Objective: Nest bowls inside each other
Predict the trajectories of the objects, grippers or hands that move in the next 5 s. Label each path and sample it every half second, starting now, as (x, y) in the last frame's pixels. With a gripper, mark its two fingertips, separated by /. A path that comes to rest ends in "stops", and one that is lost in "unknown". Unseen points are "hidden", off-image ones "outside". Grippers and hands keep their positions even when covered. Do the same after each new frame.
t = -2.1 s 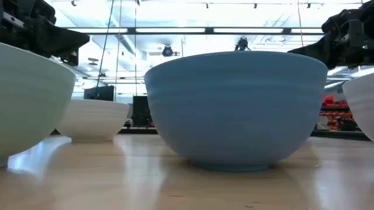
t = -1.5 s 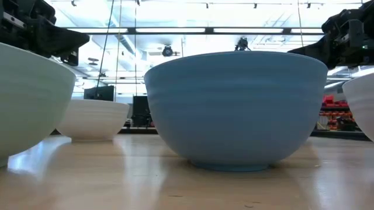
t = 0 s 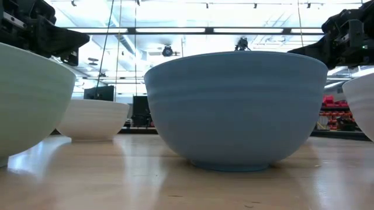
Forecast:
robot's left gripper: (88, 39)/(86, 38) (88, 39)/(86, 38) (88, 39)/(86, 38) (88, 39)/(86, 38) (88, 33)/(87, 32) (88, 23)/(86, 22) (101, 29)/(100, 27) (106, 40)/(104, 38) stops
robot's right gripper: (286, 55)/(284, 56) (286, 55)/(284, 56) (286, 55)/(284, 56) (286, 54)/(284, 56) (286, 40)/(285, 43) (282, 44)/(281, 48) (269, 55)/(270, 58) (283, 67)/(286, 69) (297, 74)/(300, 75) (292, 95)/(295, 96) (283, 108)/(285, 109)

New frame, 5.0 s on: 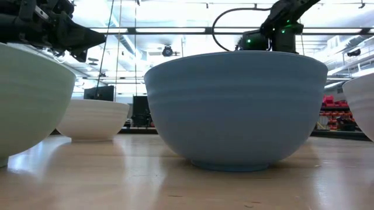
black bowl: hidden hidden hidden hidden hidden hidden (329, 22) (356, 29) (359, 53) (359, 77) (354, 71)
pinkish white bowl: (363, 106) (363, 106) (363, 106) (363, 106) (363, 106) (363, 106) (363, 106) (363, 106) (362, 105) (359, 100) (354, 93)
robot's right gripper: (283, 108)/(285, 109) (282, 118)/(285, 118) (280, 121)/(282, 122) (279, 118)/(279, 118) (284, 98)/(284, 98) (290, 49)/(290, 49) (360, 29)/(360, 29) outside outside outside outside

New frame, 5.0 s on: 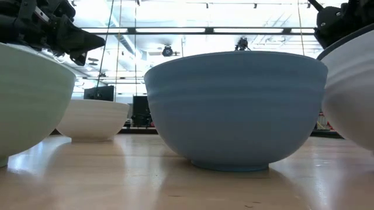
blue bowl: (235, 109) (235, 109) (221, 110) stops
black bowl: (354, 71) (355, 85) (344, 61) (348, 93) stops
pinkish white bowl: (354, 93) (354, 110) (348, 114) stops
robot's left gripper: (105, 43)/(104, 42) (105, 43)/(104, 42) (104, 45)/(104, 44) (104, 45)/(103, 44) (104, 47)/(103, 45) (104, 69)/(104, 67) (90, 60)/(89, 58) (55, 95)/(55, 94) (81, 100)/(81, 100) (83, 114)/(84, 113) (105, 92)/(107, 91)
robot's right gripper: outside outside outside outside outside (360, 68)/(364, 73) (320, 77)/(322, 81) (307, 75)/(308, 79) (302, 74)/(303, 78) stops

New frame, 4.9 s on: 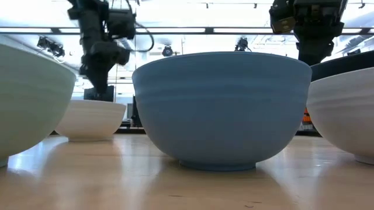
cream bowl: (89, 120) (89, 120) (89, 120) (89, 120) (89, 120) (94, 120) (105, 109) (139, 74) (171, 64) hidden hidden
robot's left gripper: (103, 95)/(105, 94) (96, 103)/(97, 102) (98, 108)/(100, 107) (101, 108)/(103, 107) (101, 113)/(103, 112) (101, 119)/(102, 119) (102, 115)/(102, 115) (138, 76)/(138, 75) (166, 73)/(166, 73) (176, 92)/(176, 92) (176, 102)/(176, 102)

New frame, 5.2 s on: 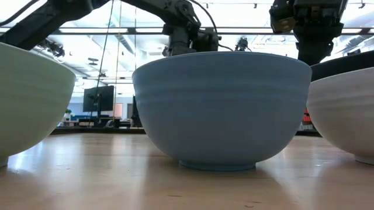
robot's left gripper: (176, 105)/(176, 105) (184, 107)/(184, 106) (188, 106)/(188, 105) (182, 105)/(183, 102) (175, 78)/(177, 74) (166, 38)/(166, 32) (139, 12)/(140, 5) (131, 1)/outside (150, 5)/(154, 0) (162, 5)/(166, 1) outside
robot's right gripper: (299, 75)/(300, 78) (299, 75)/(299, 78) (298, 75)/(298, 78) (297, 75)/(297, 78) (297, 75)/(297, 78) (298, 75)/(297, 78) (303, 68)/(299, 72) (317, 16)/(305, 26) outside outside outside

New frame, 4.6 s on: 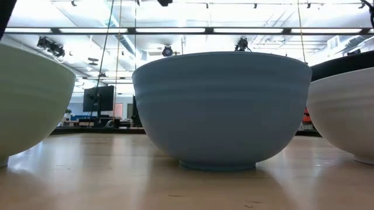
pale green bowl: (27, 102) (27, 102) (27, 102) (27, 102) (27, 102) (27, 102) (27, 102) (28, 102) (35, 103) (46, 103) (57, 75)
robot's left gripper: (163, 5)/(167, 2) outside outside (51, 40)/(53, 38) outside outside outside outside outside (26, 103)/(27, 102) (35, 89)/(36, 89)

